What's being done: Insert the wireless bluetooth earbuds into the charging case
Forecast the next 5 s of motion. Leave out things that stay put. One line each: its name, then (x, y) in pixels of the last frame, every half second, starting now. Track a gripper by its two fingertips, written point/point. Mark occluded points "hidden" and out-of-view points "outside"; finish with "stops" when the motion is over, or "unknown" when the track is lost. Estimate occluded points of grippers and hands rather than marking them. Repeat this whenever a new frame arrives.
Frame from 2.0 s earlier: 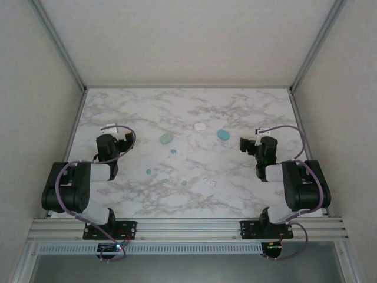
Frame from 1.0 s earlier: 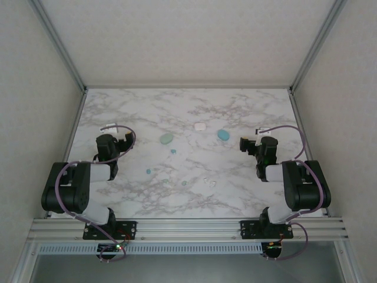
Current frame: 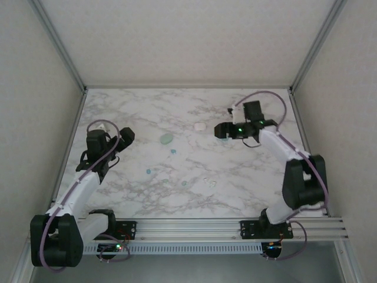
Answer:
white charging case: (200, 127) (200, 127) (200, 127) (201, 127) (202, 137) (206, 155) (204, 160) (202, 161) hidden hidden hidden
robot's left gripper: (115, 143)/(130, 132) (115, 149)/(130, 139) (113, 153)/(129, 142) (112, 153)/(128, 143) (111, 154)/(128, 143) (111, 156)/(127, 145) (112, 157)/(128, 145) (113, 157)/(128, 144) (113, 155)/(128, 142) stops
robot's right gripper: (215, 132)/(226, 133) (196, 118)/(209, 118) (194, 121)/(209, 122) (194, 126)/(207, 126) (196, 132)/(206, 132) (201, 156)/(212, 157) (199, 157)/(212, 160) (194, 159)/(209, 162) (199, 162)/(209, 152) (199, 167)/(207, 157) (200, 164)/(206, 158)

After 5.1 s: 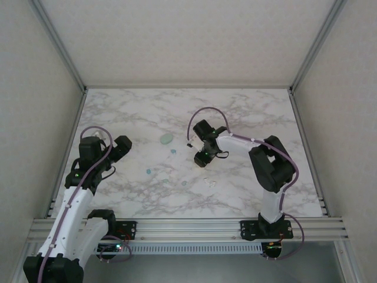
white charging case: hidden (193, 137) (193, 136) (194, 135) (194, 135) hidden hidden (186, 117) (186, 116) (186, 117) (176, 118)
robot's left gripper: (113, 153)/(127, 141) (149, 133)/(160, 128) (179, 130)/(187, 130) (187, 131)/(194, 132) (191, 132)/(195, 133) (192, 134)/(195, 135) (183, 124)/(186, 126) (186, 119)/(189, 122) (186, 118)/(188, 121) (187, 120)/(189, 124) (178, 122)/(180, 125)
robot's right gripper: (199, 163)/(204, 157) (194, 146)/(197, 136) (192, 139)/(196, 129) (191, 138)/(195, 128) (190, 138)/(194, 128) (191, 139)/(195, 129) (204, 125)/(214, 114) (194, 119)/(199, 116) (190, 122)/(195, 121) (187, 113)/(193, 113) (201, 112)/(210, 111)

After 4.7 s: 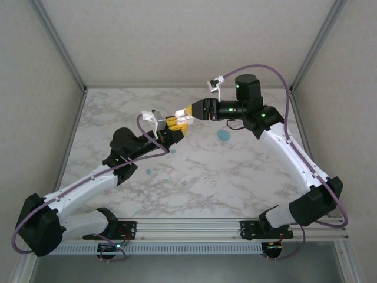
white charging case: (184, 117) (171, 119) (163, 124) (158, 128) (158, 129) (159, 130) stops
white earbud: (213, 184) (213, 184) (213, 184) (213, 184) (213, 184) (212, 184) (211, 184) (212, 185) (213, 185) (216, 187) (220, 187)
robot's left gripper: (185, 120)/(187, 123) (171, 122)/(174, 125) (158, 129)/(161, 132) (158, 132)/(161, 135) (157, 133)/(161, 136) (158, 133)/(162, 136) stops
robot's right gripper: (187, 111)/(193, 112) (213, 123)/(222, 123) (214, 178)/(223, 180) (210, 180)/(219, 183) (210, 184)/(218, 186) (210, 182)/(218, 184) (210, 182)/(218, 184) (209, 184)/(215, 186) (213, 185)/(219, 186) (213, 187)/(218, 187) (219, 185)/(224, 184)

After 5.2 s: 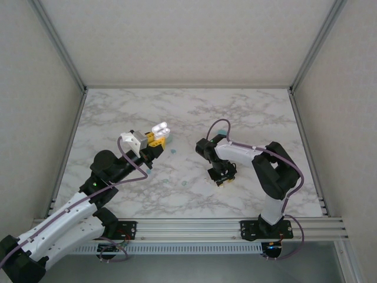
white earbud: (221, 186) (219, 186) (219, 186) (219, 185) (219, 185) (218, 183) (216, 182) (216, 181) stops
robot's right gripper: (222, 185)/(227, 183) (218, 181)/(225, 181) (216, 182)/(224, 186) (217, 186)/(224, 190) (218, 186)/(222, 188) (219, 178)/(222, 178) (217, 178)/(221, 175) (214, 169)/(226, 166) (216, 175)/(226, 179) (215, 176)/(223, 180) (215, 176)/(221, 178)

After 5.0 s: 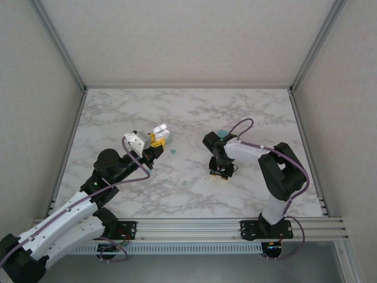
robot's right gripper: (215, 176)/(221, 178) (215, 176)/(221, 178) (215, 176)/(223, 178) (216, 175)/(223, 177) (218, 175)/(223, 177) (216, 176)/(223, 180) (219, 177)/(224, 180) (220, 177)/(225, 180) (220, 177)/(224, 178) (219, 177)/(225, 176) (216, 172)/(226, 173)

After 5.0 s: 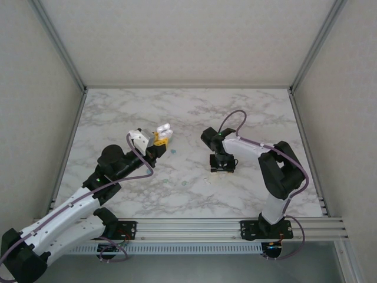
white charging case: (165, 132) (166, 131) (167, 131) (167, 130) (170, 129) (176, 128) (183, 127) (187, 125) stops
robot's left gripper: (164, 135)/(167, 138) (165, 134)/(168, 137) (166, 134)/(169, 137) (166, 133)/(169, 136) (168, 132)/(171, 135) (176, 130)/(179, 132) (183, 129)/(186, 132) (187, 129)/(190, 132) stops
robot's right gripper: (217, 172)/(226, 173) (219, 176)/(227, 178) (219, 175)/(225, 177) (219, 175)/(226, 176) (219, 168)/(224, 169) (220, 145)/(225, 145) (218, 131)/(223, 130) (212, 121)/(217, 120) (202, 121)/(207, 119) (200, 121)/(204, 119) (194, 119)/(198, 117)

